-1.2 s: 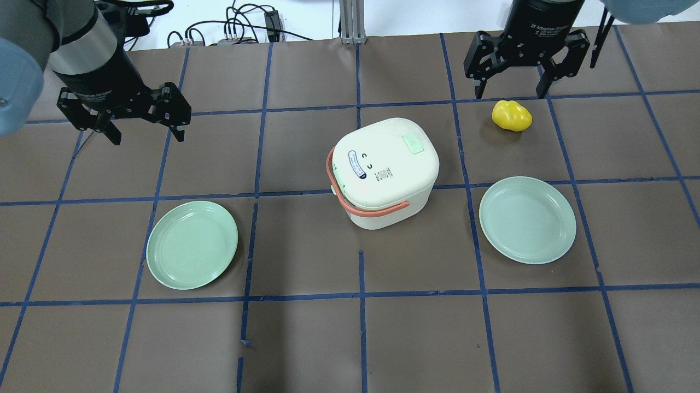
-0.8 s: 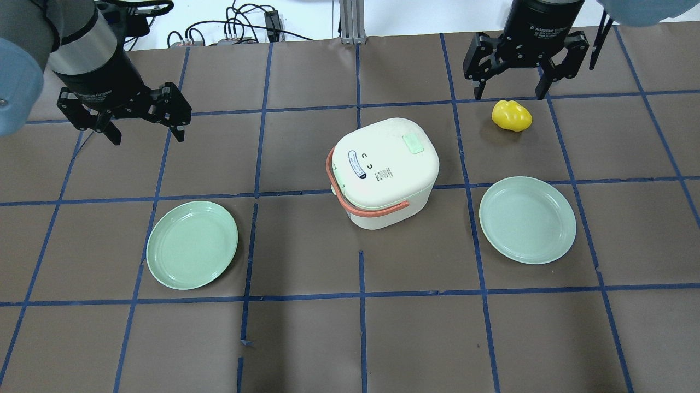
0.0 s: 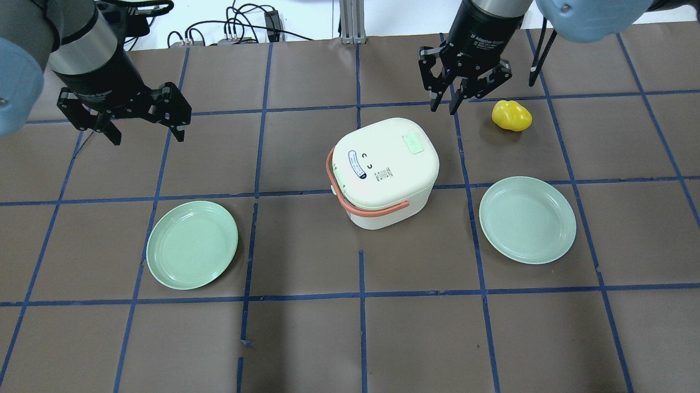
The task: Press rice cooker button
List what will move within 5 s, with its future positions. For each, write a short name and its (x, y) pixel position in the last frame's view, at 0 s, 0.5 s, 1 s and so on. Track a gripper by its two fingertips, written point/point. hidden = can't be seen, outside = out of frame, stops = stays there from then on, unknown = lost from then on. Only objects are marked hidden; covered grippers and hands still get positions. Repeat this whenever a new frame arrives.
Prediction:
robot's right gripper: (432, 108)/(452, 111) (426, 118)/(427, 118) (416, 132)/(417, 132) (416, 138)/(418, 138) (415, 140)/(417, 140) (415, 140)/(416, 140) (415, 140)/(416, 140) (414, 140)/(415, 140) (412, 142)/(414, 142) (413, 138)/(415, 138) (410, 127)/(417, 128)

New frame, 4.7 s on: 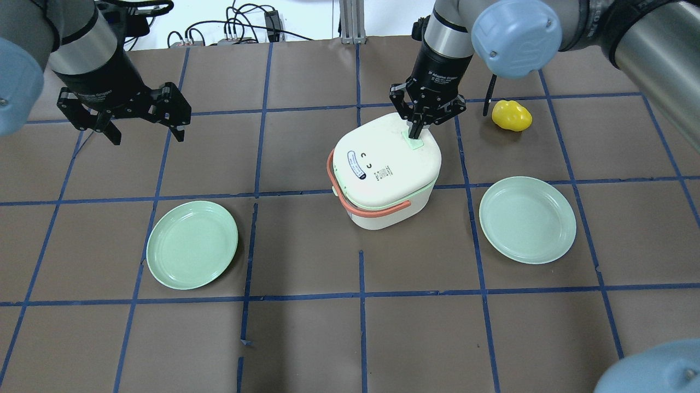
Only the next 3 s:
robot's right gripper: (412, 135)/(415, 135) (420, 110)/(430, 112) (440, 87)/(488, 85) (467, 91)/(523, 86) (482, 97)/(538, 91) stops

